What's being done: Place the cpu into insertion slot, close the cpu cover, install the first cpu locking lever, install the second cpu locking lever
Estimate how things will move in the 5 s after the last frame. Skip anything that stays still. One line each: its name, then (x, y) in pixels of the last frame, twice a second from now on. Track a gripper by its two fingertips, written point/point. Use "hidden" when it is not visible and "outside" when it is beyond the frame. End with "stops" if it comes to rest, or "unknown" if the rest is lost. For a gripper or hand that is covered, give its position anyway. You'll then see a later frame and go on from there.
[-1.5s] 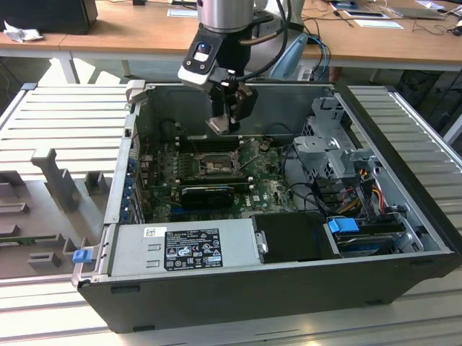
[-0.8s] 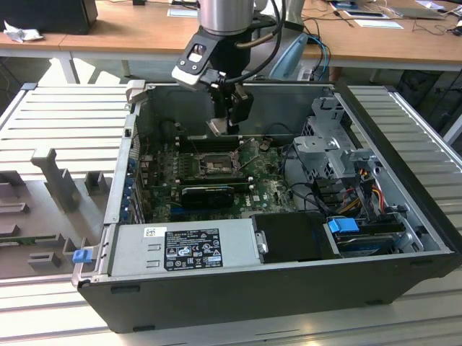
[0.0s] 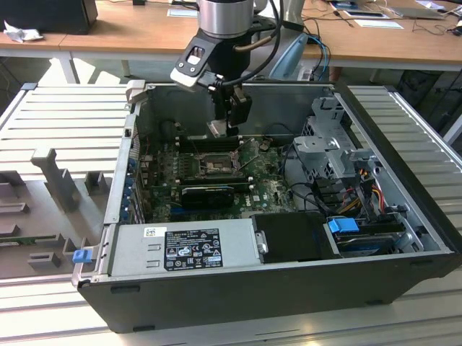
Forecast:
gripper: (231, 136)/(222, 122) (231, 137)/(222, 123) (231, 139)/(222, 125) (230, 141)/(222, 126) (230, 142)/(222, 127) (230, 143)/(223, 128) (230, 143)/(223, 128) stops

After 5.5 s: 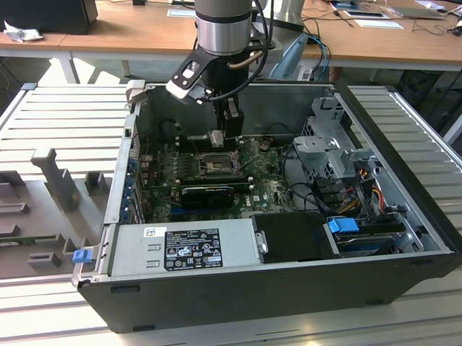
silver CPU chip: (221, 138) (220, 142) (220, 144) (220, 145) (220, 146) (220, 146) (220, 146) (220, 148) (219, 151) stops
gripper: (229, 147)/(224, 132) (228, 151)/(223, 136) (228, 153)/(223, 138) (228, 154)/(223, 139) (228, 154)/(223, 140) (228, 155)/(223, 140) (228, 156)/(223, 141) (227, 159)/(223, 144) (227, 161)/(223, 146) stops

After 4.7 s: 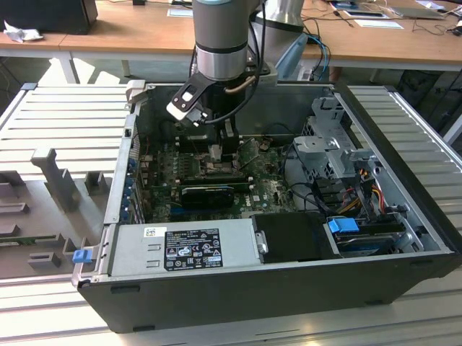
silver CPU chip: (219, 152) (219, 154) (218, 156) (218, 160) stops
gripper: (226, 162)/(222, 147) (225, 163)/(222, 148) (224, 165)/(221, 150) (223, 168)/(220, 153) (221, 170)/(219, 155) stops

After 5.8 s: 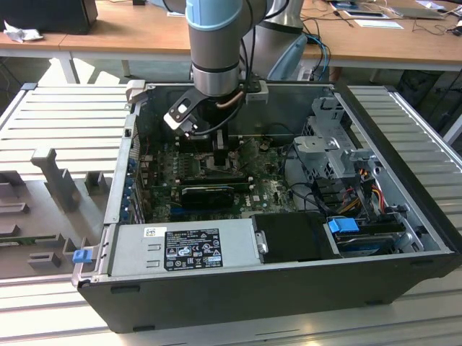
gripper: (221, 167)/(220, 157) (220, 161)/(220, 161) (220, 159)/(220, 159) (221, 158)/(221, 157) (226, 158)/(226, 157) (226, 152)/(226, 152) (227, 147)/(227, 147) (232, 142)/(232, 142) (233, 139)/(233, 139) (240, 139)/(240, 139) (241, 135)/(241, 135)

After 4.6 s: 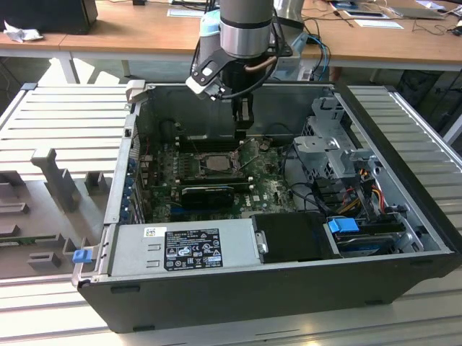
gripper: (240, 139)/(240, 138) (241, 135)/(241, 135) (244, 134)/(244, 134) (250, 134)/(250, 134) (254, 133)/(254, 133) (259, 133)/(259, 133) (264, 133)/(264, 133) (264, 136)/(264, 136) (264, 140)/(264, 140) (266, 142)/(266, 142) (267, 144)/(267, 144)

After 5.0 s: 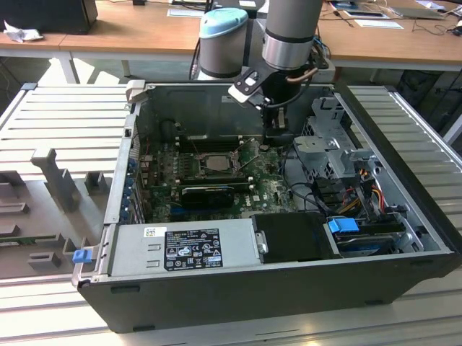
gripper: (267, 144)/(267, 144) (267, 147)/(267, 147) (263, 149)/(263, 148) (262, 149)/(262, 148) (260, 149)/(260, 148) (258, 149)/(258, 149) (255, 149)/(255, 149) (254, 149)/(254, 149) (252, 149)/(252, 149) stops

